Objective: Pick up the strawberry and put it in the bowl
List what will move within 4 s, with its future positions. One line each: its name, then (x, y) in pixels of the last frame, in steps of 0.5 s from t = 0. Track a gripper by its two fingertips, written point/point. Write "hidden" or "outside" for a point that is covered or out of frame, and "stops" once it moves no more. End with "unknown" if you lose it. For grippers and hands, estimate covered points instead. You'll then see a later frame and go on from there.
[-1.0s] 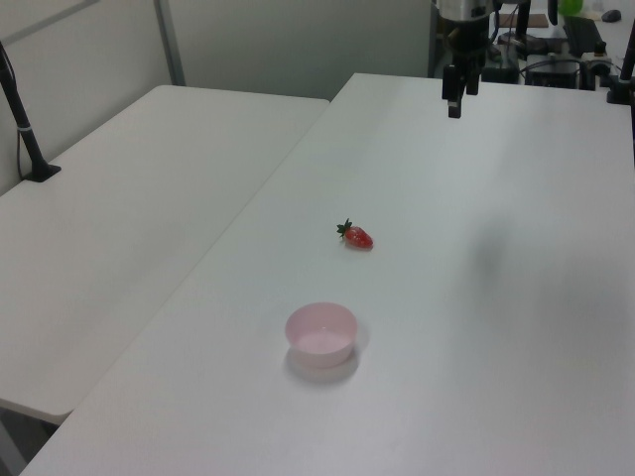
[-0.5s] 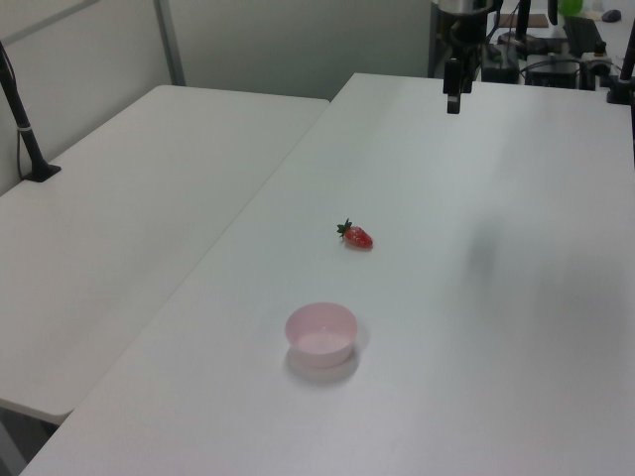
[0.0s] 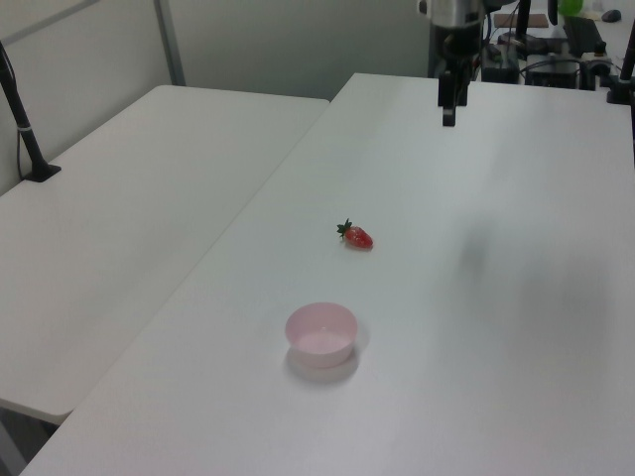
red strawberry: (356, 237) (356, 237) (356, 237) (356, 236) (347, 222) (338, 233) (339, 281) (328, 329) (327, 331)
gripper: (459, 107)/(448, 126) (384, 182)/(365, 201) (363, 226)/(346, 246) (357, 231)/(349, 241) (347, 214)/(340, 223) (336, 230)/(329, 241) (338, 276)/(330, 289) (343, 273)/(322, 303) (409, 149)/(391, 173)

